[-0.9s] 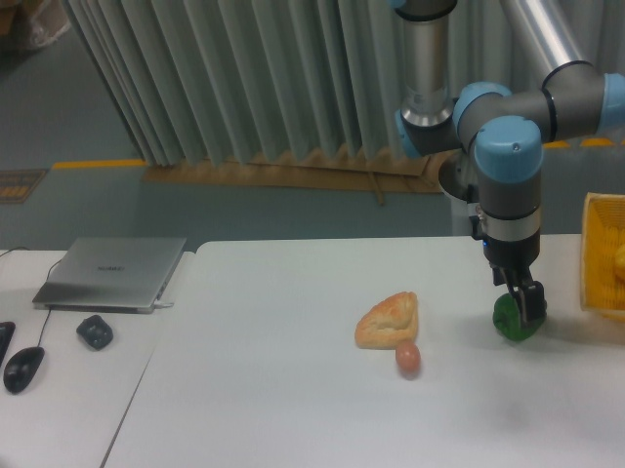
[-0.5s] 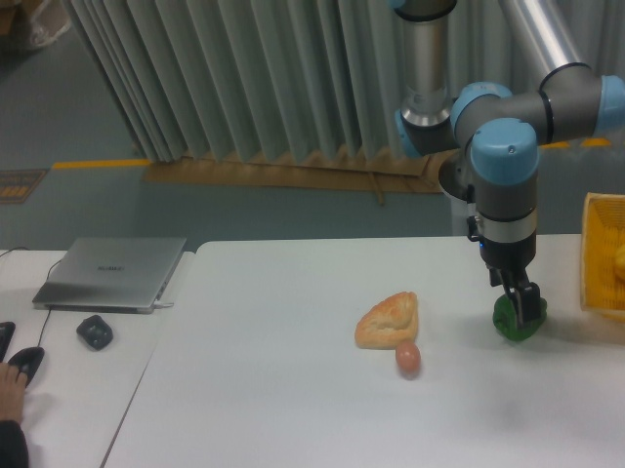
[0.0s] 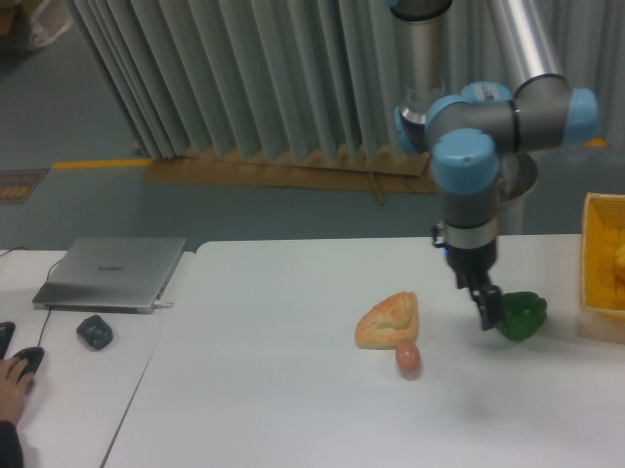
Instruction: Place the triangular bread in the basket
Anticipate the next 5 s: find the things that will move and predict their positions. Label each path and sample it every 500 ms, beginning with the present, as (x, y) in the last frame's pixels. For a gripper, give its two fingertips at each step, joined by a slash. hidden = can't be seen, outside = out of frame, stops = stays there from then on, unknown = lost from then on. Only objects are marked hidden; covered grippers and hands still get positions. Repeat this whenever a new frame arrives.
triangular bread: (390, 323) (390, 323) (390, 323) (390, 323) (390, 323) (390, 323) (390, 322) (390, 321) (428, 309) (484, 294) (547, 276)
gripper: (493, 328)/(469, 290) (418, 327)/(395, 293) (414, 325)/(394, 294) (394, 321)/(379, 290) (393, 326)/(381, 295) (394, 330)/(382, 300) (392, 325)/(386, 312) (393, 321)/(385, 309) (420, 314)/(412, 300) (497, 294)/(487, 278) (548, 277)/(539, 260)

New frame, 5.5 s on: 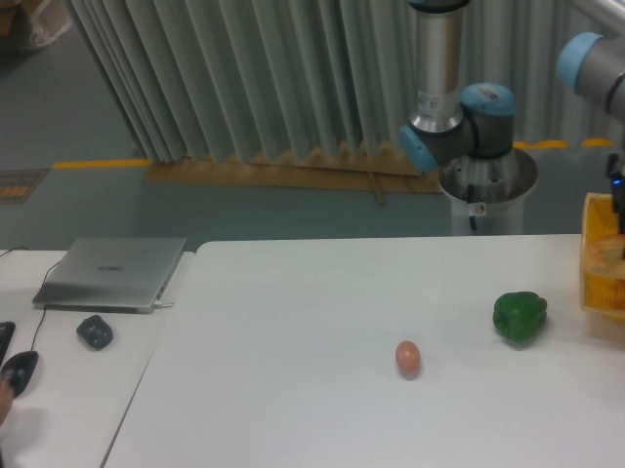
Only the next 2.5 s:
gripper: outside/(622, 240) outside outside outside outside outside

